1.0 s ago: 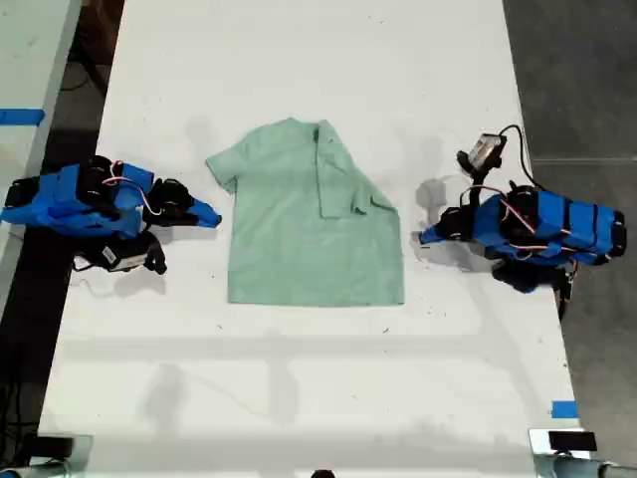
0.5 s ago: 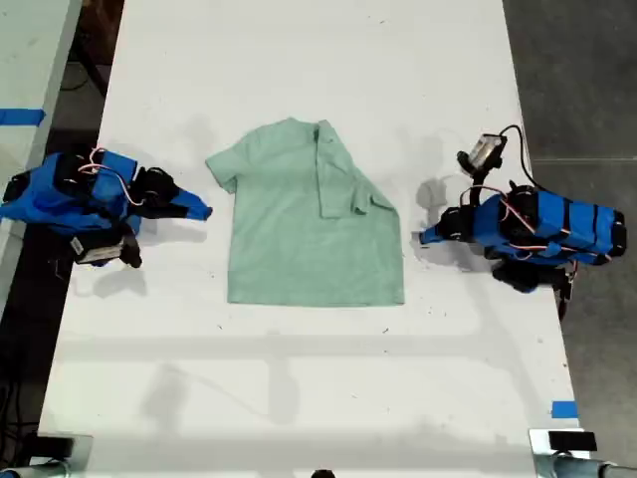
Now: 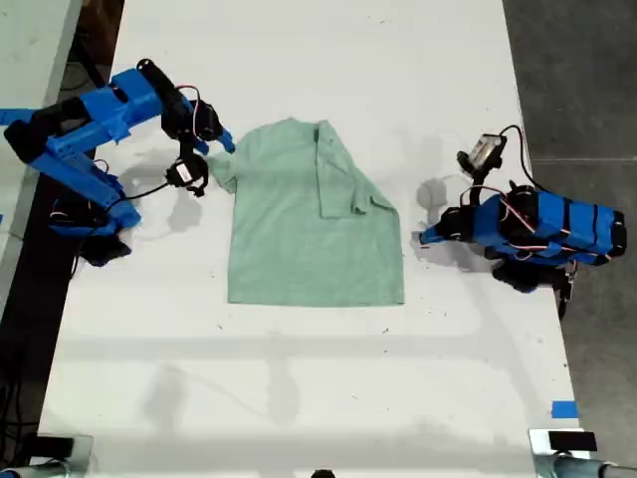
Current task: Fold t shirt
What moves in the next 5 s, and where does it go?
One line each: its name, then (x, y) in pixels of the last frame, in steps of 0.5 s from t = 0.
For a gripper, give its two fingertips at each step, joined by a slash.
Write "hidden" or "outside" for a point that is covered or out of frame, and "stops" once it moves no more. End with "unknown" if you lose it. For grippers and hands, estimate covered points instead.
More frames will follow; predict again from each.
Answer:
robot's left gripper: (217, 146)/(231, 145) (210, 151)/(224, 150) (218, 160)/(219, 160) (277, 165)/(277, 165) (292, 170)/(298, 170) (228, 164)/(228, 164) (216, 221)/(218, 220) (219, 228)/(227, 222) stops

